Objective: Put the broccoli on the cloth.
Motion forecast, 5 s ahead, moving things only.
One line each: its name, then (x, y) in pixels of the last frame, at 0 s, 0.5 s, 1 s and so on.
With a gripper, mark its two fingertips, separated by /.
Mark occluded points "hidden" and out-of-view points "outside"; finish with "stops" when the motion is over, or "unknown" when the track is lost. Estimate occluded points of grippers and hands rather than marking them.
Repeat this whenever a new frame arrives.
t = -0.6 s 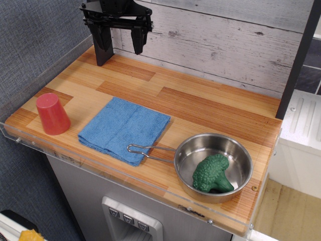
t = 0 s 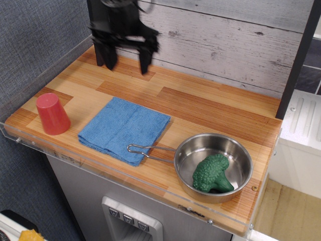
green toy broccoli: (212, 174) (212, 174) (212, 174) (212, 174) (212, 174) (212, 174) (210, 172) (211, 153) (185, 126) (151, 106) (125, 111)
black robot gripper: (111, 69)/(144, 74) (138, 94)/(174, 105) (166, 119)/(204, 137) (182, 139)/(219, 161) (189, 155)/(223, 181) (195, 165)/(219, 185) (195, 163)/(217, 181) (196, 143)/(219, 160) (169, 119)/(193, 132) (135, 102)/(160, 110) (109, 109)/(133, 115)

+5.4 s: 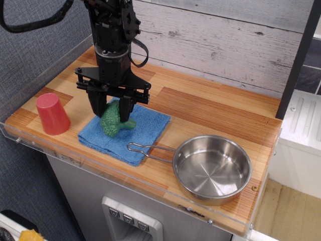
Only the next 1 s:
green toy broccoli: (115, 119) (115, 126) (115, 126)
black robot gripper: (100, 116)/(124, 122) (94, 120)/(127, 125) (95, 101)/(133, 108)

